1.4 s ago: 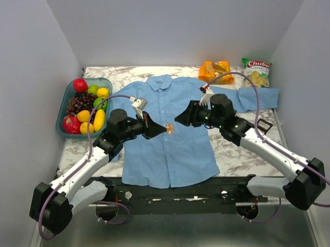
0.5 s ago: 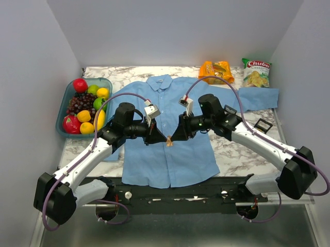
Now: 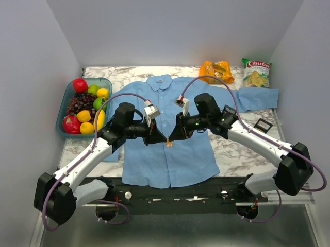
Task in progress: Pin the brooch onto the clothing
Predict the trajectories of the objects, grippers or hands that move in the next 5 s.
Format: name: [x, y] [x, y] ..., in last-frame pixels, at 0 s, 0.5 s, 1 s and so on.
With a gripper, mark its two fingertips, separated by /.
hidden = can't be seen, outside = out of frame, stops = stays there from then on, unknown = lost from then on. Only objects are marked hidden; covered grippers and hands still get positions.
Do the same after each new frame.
gold leaf brooch: [169, 142] [167, 132] [165, 121] [164, 114] [163, 113] [164, 113] [170, 117] [172, 132] stops
robot's left gripper: [167, 139]/[167, 139] [157, 127]/[166, 138] [150, 124]/[158, 126] [156, 118]/[160, 118] [161, 115]/[164, 116] [165, 115]/[165, 115] [166, 118]/[166, 118] [170, 133]/[170, 133] stops
robot's right gripper: [169, 139]/[170, 138] [171, 133]/[171, 133] [168, 114]/[168, 114] [167, 111]/[167, 111] [167, 111]/[167, 111] [168, 111]/[168, 111] [173, 112]/[182, 107] [169, 128]/[173, 122] [171, 128]/[171, 128] stops

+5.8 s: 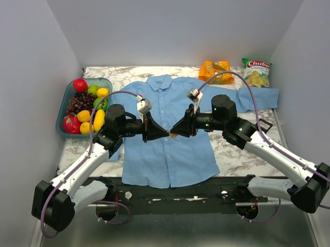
gold leaf brooch: [173, 134] [172, 132] [172, 133] [172, 133] [172, 133] [171, 131] [168, 124] [163, 116] [149, 110] hidden hidden
robot's left gripper: [169, 133]/[169, 133] [169, 133]/[169, 133] [169, 133]/[169, 133] [169, 133]/[169, 133] [169, 132]/[169, 132] [169, 132]/[169, 132] [168, 129]/[168, 129] [161, 117]/[161, 117] [149, 109]/[149, 109] [128, 104]/[128, 104] [128, 104]/[128, 104]
robot's right gripper: [171, 130]/[173, 128] [170, 134]/[172, 131] [171, 133]/[172, 132] [171, 131]/[171, 131] [172, 129]/[172, 129] [174, 126]/[179, 122] [181, 121]/[188, 117] [185, 117]/[194, 115] [187, 120]/[195, 117] [181, 120]/[190, 118] [167, 116]/[175, 114]

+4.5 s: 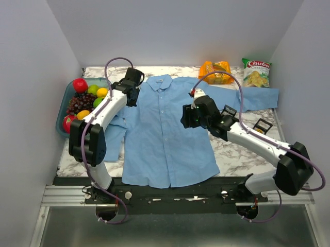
robot's left gripper: [128, 104]/[128, 104] [128, 104]/[128, 104] [131, 107]/[131, 107] [132, 108]/[132, 108] [131, 103]/[131, 103] [128, 107]/[128, 107] [130, 108]/[130, 108] [131, 110]/[131, 110] [132, 107]/[132, 107] [135, 112]/[135, 112] [136, 111]/[136, 111]
robot's right gripper: [181, 120]/[190, 118] [167, 116]/[175, 114] [165, 119]/[173, 117] [151, 116]/[160, 114] [143, 112]/[151, 109] [145, 115]/[154, 113] stops

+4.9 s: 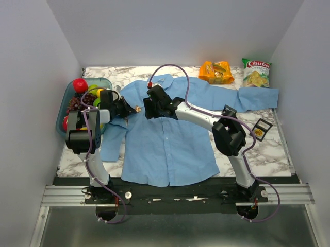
gold leaf brooch: [138, 109] [141, 109] [143, 110] [143, 110] [143, 110] [143, 110] [144, 110] [145, 111] hidden hidden hidden
robot's left gripper: [136, 111]/[136, 111] [141, 112]/[141, 112] [141, 112]/[141, 112] [141, 112]/[141, 112] [141, 112]/[141, 112] [141, 112]/[141, 112] [143, 113]/[143, 113] stops
robot's right gripper: [146, 116]/[155, 114] [142, 111]/[151, 109] [146, 113]/[154, 111] [145, 112]/[151, 111] [145, 113]/[149, 112] [145, 114]/[149, 114] [146, 116]/[146, 116] [145, 116]/[145, 116] [145, 116]/[145, 116] [142, 115]/[142, 115] [145, 119]/[153, 116]

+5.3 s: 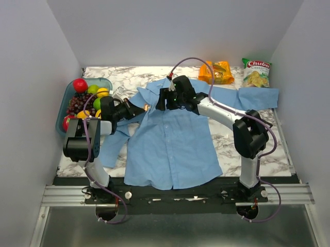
robot's left gripper: [144, 109]/[144, 109] [144, 106]/[144, 106] [141, 105]/[141, 105] [141, 106]/[141, 106] [140, 107]/[140, 107] [140, 108]/[140, 108] [143, 108]/[143, 108] [149, 108]/[149, 108] stops
robot's right gripper: [156, 108]/[165, 107] [157, 108]/[167, 107] [158, 109]/[167, 109] [161, 107]/[170, 108] [164, 108]/[172, 109] [163, 109]/[171, 110] [162, 106]/[170, 106] [161, 105]/[170, 106] [160, 105]/[168, 106] [155, 107]/[162, 108] [155, 109]/[159, 109]

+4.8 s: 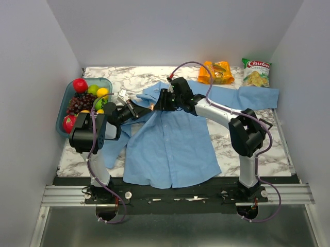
robot's right gripper: [154, 108]/[160, 109] [157, 110]/[157, 110] [154, 111]/[154, 111] [151, 111]/[155, 111] [165, 98]/[173, 99] [167, 106]/[174, 107] [164, 104]/[170, 105] [164, 106]/[169, 107] [161, 105]/[165, 105] [158, 106]/[162, 106] [157, 106]/[161, 106]

